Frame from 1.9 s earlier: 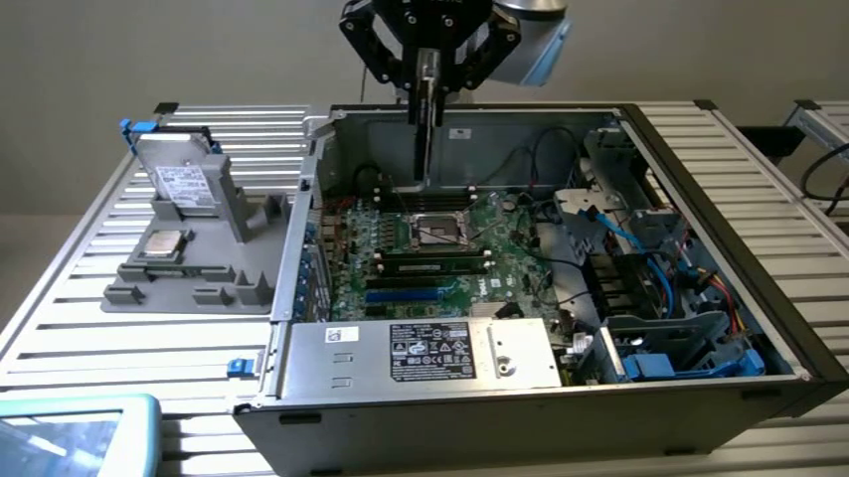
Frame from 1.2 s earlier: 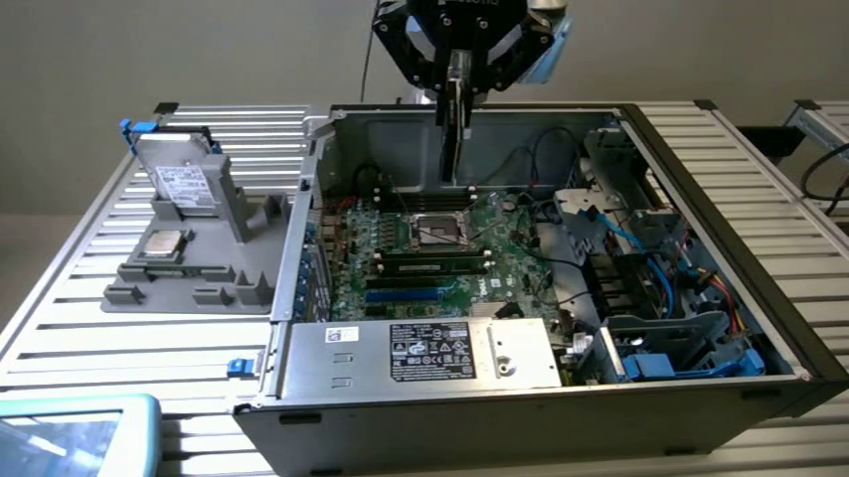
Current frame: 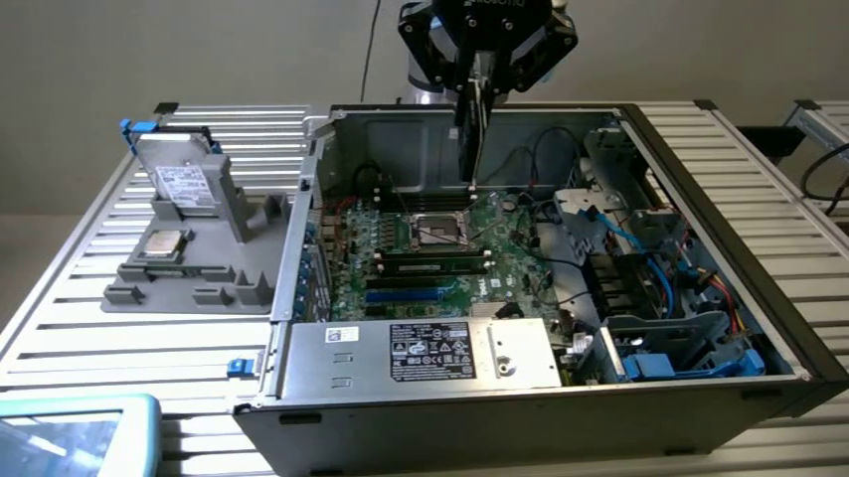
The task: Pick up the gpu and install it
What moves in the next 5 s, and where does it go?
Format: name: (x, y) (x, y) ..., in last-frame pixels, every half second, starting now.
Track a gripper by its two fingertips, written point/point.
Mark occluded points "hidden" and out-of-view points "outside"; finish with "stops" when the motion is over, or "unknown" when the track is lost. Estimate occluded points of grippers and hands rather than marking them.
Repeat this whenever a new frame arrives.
graphics card with black cooler: (472, 115) (472, 115) (472, 115) (470, 116) (468, 117) (465, 117) (462, 118) (459, 118) (456, 118) (452, 119) (448, 119)
gripper: (478, 120)/(459, 119) (478, 121)/(459, 119) (478, 121)/(459, 119) (477, 121)/(458, 120) (474, 121)/(456, 120) (471, 121)/(453, 121) (468, 121)/(451, 122) (466, 121)/(449, 124) (463, 122)/(447, 125) stops

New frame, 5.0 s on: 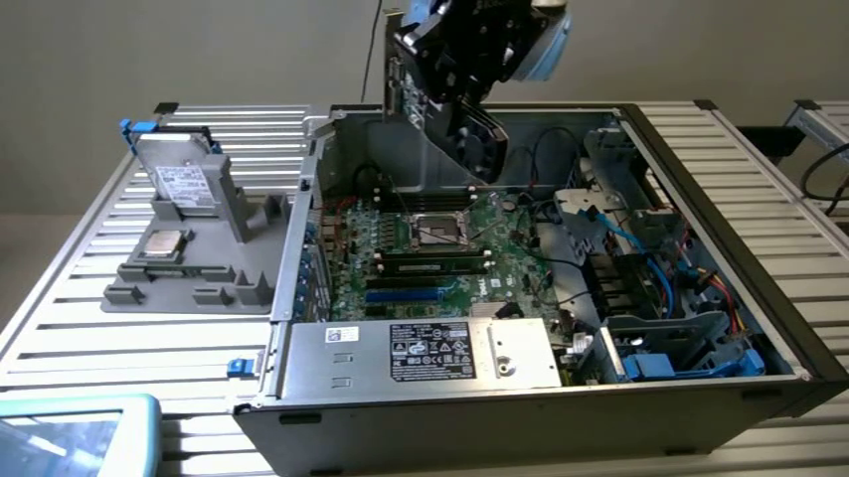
graphics card with black cooler: (448, 119) (445, 120) (441, 122) (438, 123) (435, 125) (433, 127) (431, 129) (430, 131) (429, 134) stops
gripper: (458, 123)/(444, 129) (456, 124)/(442, 130) (454, 126)/(442, 132) (452, 127)/(441, 134) (450, 128)/(441, 137) (449, 130)/(441, 139) (447, 132)/(441, 141) (446, 133)/(441, 143) (446, 135)/(442, 146) (446, 137)/(445, 148) (448, 139)/(449, 150)

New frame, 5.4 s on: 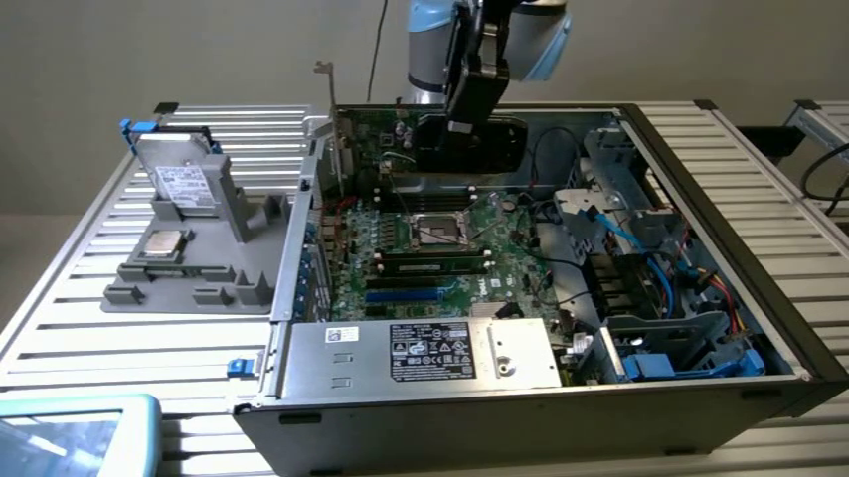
graphics card with black cooler: (428, 140) (429, 142) (430, 144) (429, 145) (428, 145) (427, 144) (425, 149) (423, 154) (422, 163) (422, 173) (422, 182)
gripper: (449, 139)/(450, 150) (449, 139)/(451, 150) (450, 141)/(452, 152) (448, 144)/(450, 155) (446, 143)/(448, 153) (446, 142)/(448, 152) (443, 143)/(445, 154) (440, 151)/(441, 162) (439, 160)/(441, 170) (439, 170)/(440, 181) (438, 179)/(440, 190)

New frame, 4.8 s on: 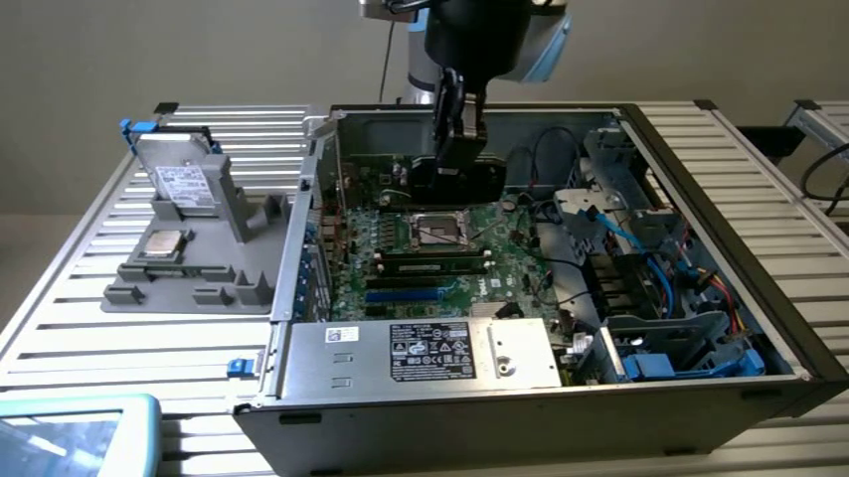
graphics card with black cooler: (422, 179) (421, 186) (420, 193) (418, 200) (415, 207) (413, 213) (411, 220) (411, 227) (410, 234) (409, 241) (409, 248)
gripper: (439, 176)/(440, 186) (438, 183)/(439, 194) (437, 189)/(439, 200) (436, 196)/(437, 207) (434, 201)/(435, 212) (431, 204)/(432, 215) (427, 215)/(429, 226) (427, 225)/(428, 236) (427, 233)/(428, 245) (427, 238)/(428, 250) (427, 242)/(428, 253)

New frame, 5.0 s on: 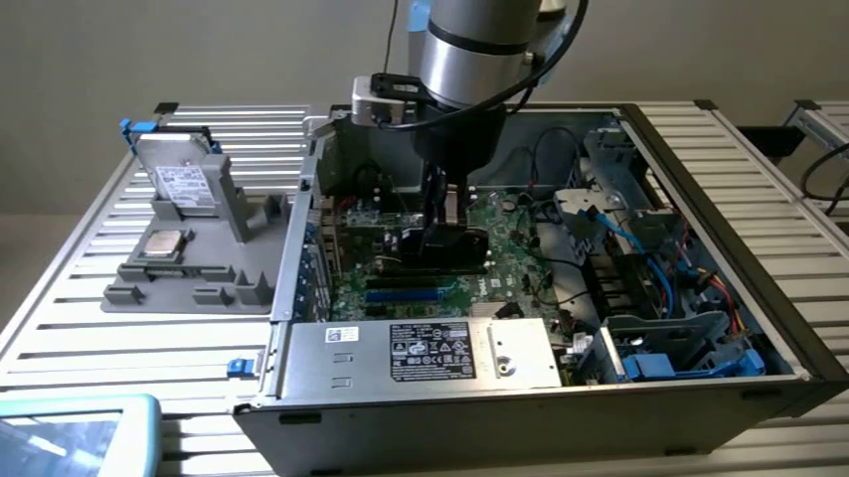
graphics card with black cooler: (409, 248) (407, 251) (406, 255) (405, 258) (400, 261) (398, 264) stops
gripper: (427, 242)/(428, 253) (425, 246)/(427, 257) (423, 248)/(424, 259) (422, 253)/(423, 264) (418, 256)/(419, 267) (416, 258)/(417, 269) stops

